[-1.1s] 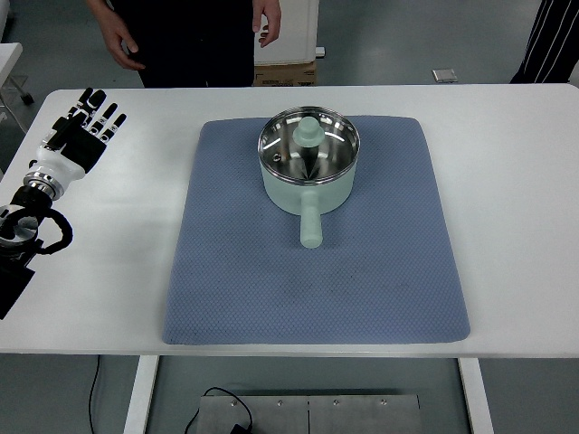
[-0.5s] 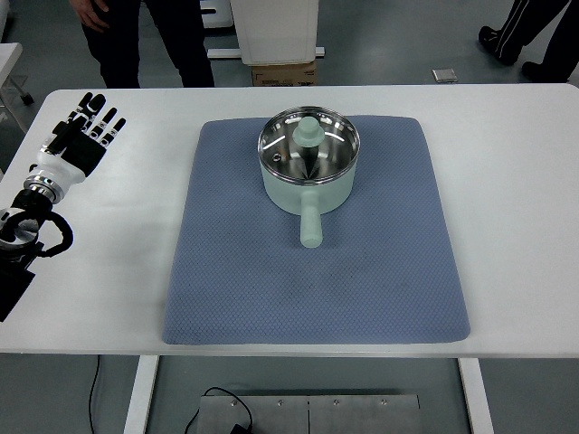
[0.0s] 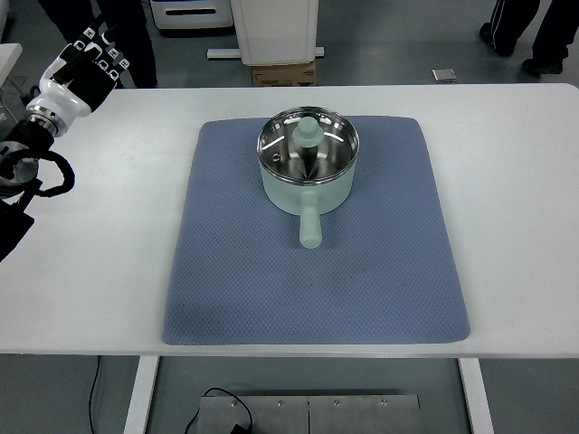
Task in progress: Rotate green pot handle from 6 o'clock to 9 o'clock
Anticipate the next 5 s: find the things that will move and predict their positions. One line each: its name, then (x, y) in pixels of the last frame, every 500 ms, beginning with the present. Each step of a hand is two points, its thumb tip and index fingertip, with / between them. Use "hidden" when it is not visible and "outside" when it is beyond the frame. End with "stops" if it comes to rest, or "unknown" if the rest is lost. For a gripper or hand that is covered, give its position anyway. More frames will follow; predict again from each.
green pot with glass lid: (308, 166) (308, 166) (308, 166) (308, 166) (308, 166) (308, 166) (305, 166) (302, 166) (299, 165) (296, 164) (295, 163)
black and white robot hand: (116, 29)/(101, 16) (261, 21)/(246, 3) (385, 114)/(396, 52) (399, 229)/(443, 161) (352, 273)/(409, 218) (322, 275)/(379, 223) (303, 271)/(359, 220) (278, 265)/(335, 214) (249, 256)/(305, 206) (225, 253)/(279, 204) (210, 231)/(260, 181)

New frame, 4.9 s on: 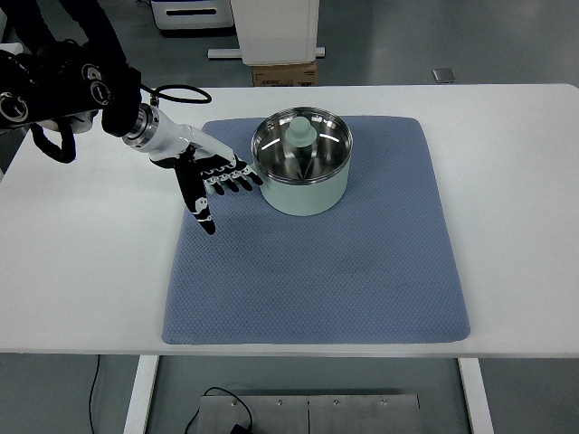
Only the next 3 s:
black and white robot hand: (213, 233)/(262, 184) (196, 218)/(243, 168) (184, 199)/(227, 147) (178, 128)/(208, 67) (161, 82)/(157, 38) (122, 65)/(106, 42) (78, 66)/(60, 57)

